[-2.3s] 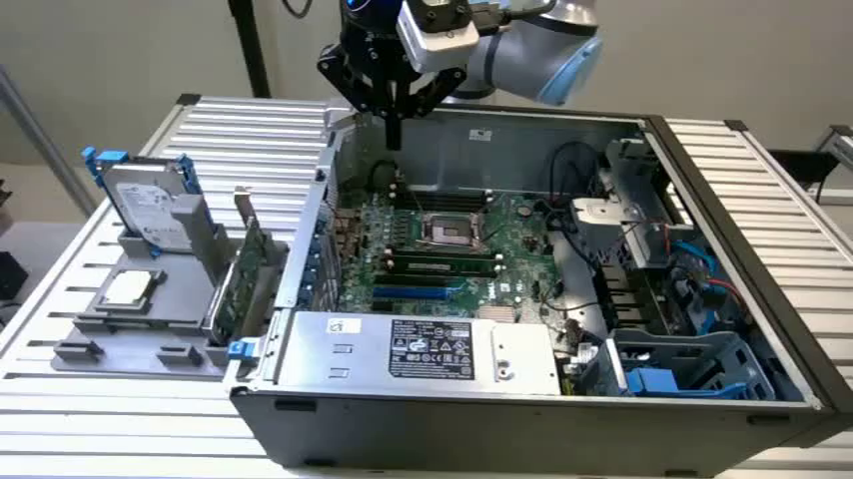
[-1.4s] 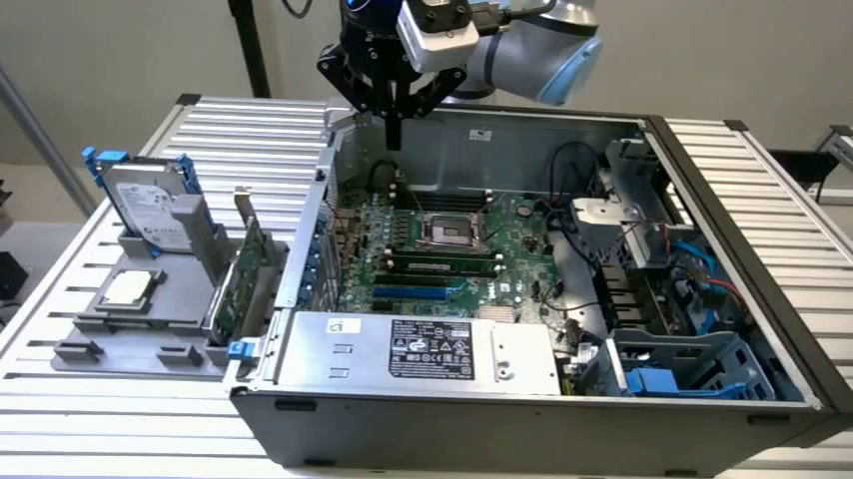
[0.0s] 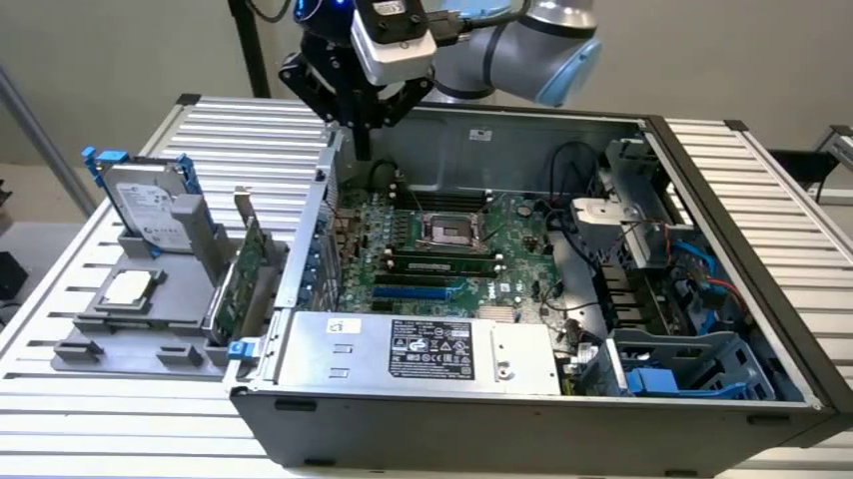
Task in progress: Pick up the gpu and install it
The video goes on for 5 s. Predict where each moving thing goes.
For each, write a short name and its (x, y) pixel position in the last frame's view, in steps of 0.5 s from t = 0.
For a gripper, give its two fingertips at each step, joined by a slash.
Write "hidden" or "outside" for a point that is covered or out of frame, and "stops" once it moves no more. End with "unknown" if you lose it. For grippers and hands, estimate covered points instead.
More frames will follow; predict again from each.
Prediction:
gripper: (367, 156)/(366, 156) (345, 162)/(345, 162) (321, 166)/(321, 166) (297, 170)/(296, 170) (273, 174)/(272, 174) (249, 178)/(249, 178) (226, 182)/(225, 182) (203, 185)/(202, 184) stops

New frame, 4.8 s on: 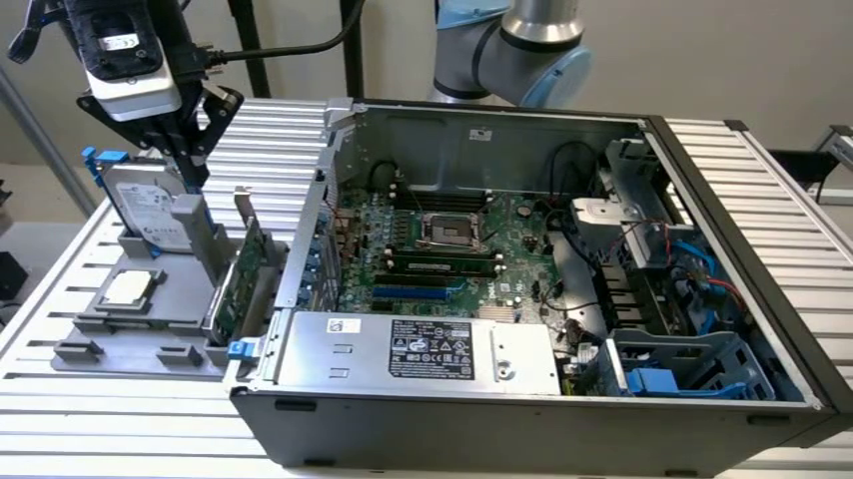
gripper: (201, 184)/(200, 184) (201, 184)/(200, 184) (209, 185)/(192, 184) (217, 185)/(183, 183) (221, 192)/(181, 190) (222, 203)/(182, 201) (223, 213)/(184, 211) (225, 220)/(187, 218) (227, 228)/(189, 225) (230, 234)/(192, 232) (232, 240)/(195, 238)

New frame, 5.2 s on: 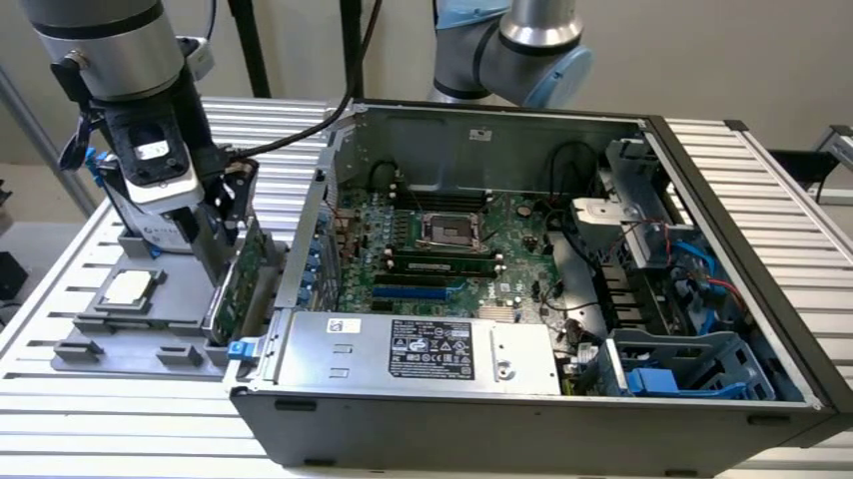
gripper: (233, 242)/(196, 240) (235, 248)/(199, 246) (237, 254)/(202, 252) (240, 260)/(204, 257) (242, 265)/(207, 263) (245, 270)/(210, 268) (248, 275)/(214, 273) stops

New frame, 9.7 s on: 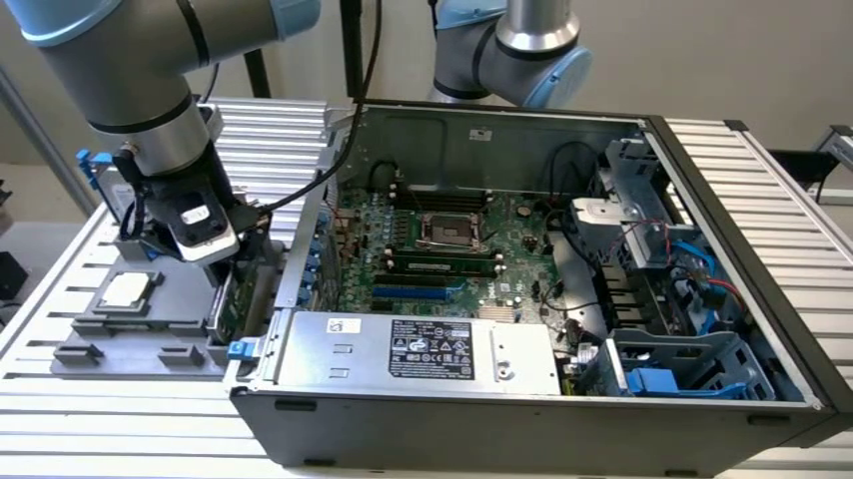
green graphics card: (237, 282) (235, 278) (232, 274) (229, 270) (225, 258) (220, 245) (216, 233) (213, 220) (212, 202) (215, 188) (220, 176)
gripper: (243, 279)/(228, 280) (242, 278)/(227, 279) (239, 272)/(224, 273) (235, 262)/(219, 262) (230, 248)/(214, 249) (226, 233)/(209, 234) (223, 218)/(205, 218) (221, 201)/(203, 201) (221, 183)/(202, 183) (222, 164)/(202, 164) (231, 151)/(211, 150)

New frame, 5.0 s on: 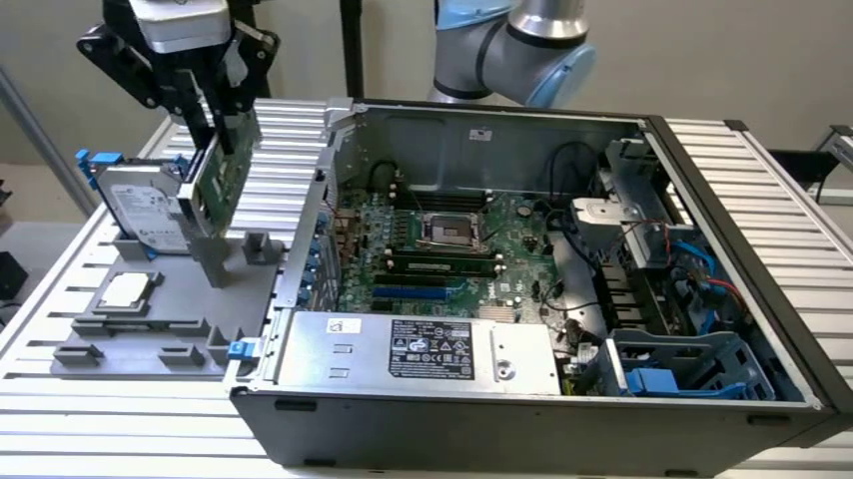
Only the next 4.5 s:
green graphics card: (220, 176) (237, 166) (255, 162) (275, 161) (301, 161) (327, 162) (353, 162) (379, 162) (408, 168) (435, 175)
gripper: (231, 151)/(211, 150) (249, 142)/(228, 141) (268, 138)/(248, 137) (290, 138)/(269, 136) (312, 138)/(292, 136) (337, 138)/(316, 136) (364, 139)/(343, 137) (391, 141)/(371, 139) (417, 147)/(398, 145) (444, 154)/(425, 152)

